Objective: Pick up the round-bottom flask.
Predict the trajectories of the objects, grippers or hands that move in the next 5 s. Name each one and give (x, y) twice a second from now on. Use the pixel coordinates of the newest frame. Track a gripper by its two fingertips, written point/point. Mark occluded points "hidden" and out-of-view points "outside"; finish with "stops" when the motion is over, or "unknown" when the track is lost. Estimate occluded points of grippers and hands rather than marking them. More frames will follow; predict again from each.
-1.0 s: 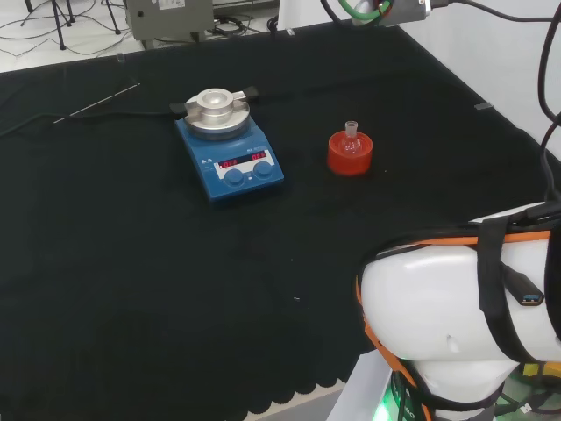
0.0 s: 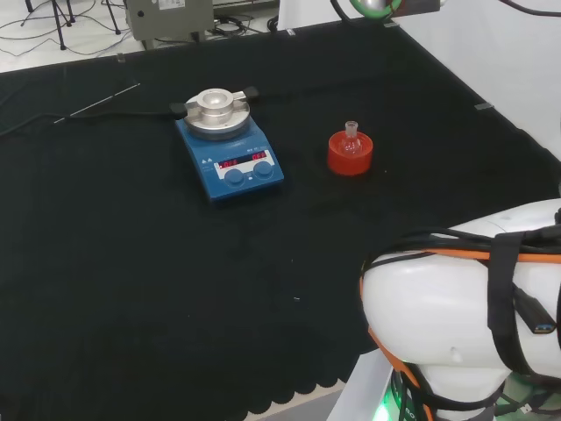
white two-finger robot gripper: outside outside outside outside (299, 34)/(315, 11) (314, 53)/(329, 29) (325, 75)/(339, 50) (335, 99)/(348, 72) (342, 118)/(354, 91) (346, 131)/(357, 105) (346, 137)/(357, 111)

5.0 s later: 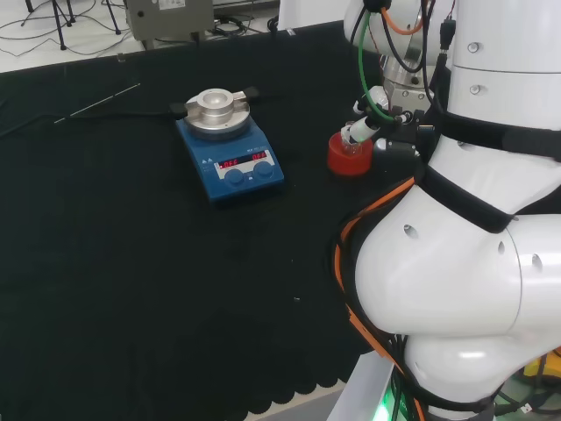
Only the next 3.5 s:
small glass round-bottom flask: (352, 140) (352, 140) (352, 140) (351, 140) (351, 140) (350, 139) (349, 136) (345, 119)
white two-finger robot gripper: (346, 137)/(357, 111) (347, 139)/(355, 118) (346, 138)/(352, 125) (346, 138)/(351, 125) (346, 138)/(351, 125) (344, 136)/(349, 124) (342, 132)/(347, 120) (338, 115)/(344, 103)

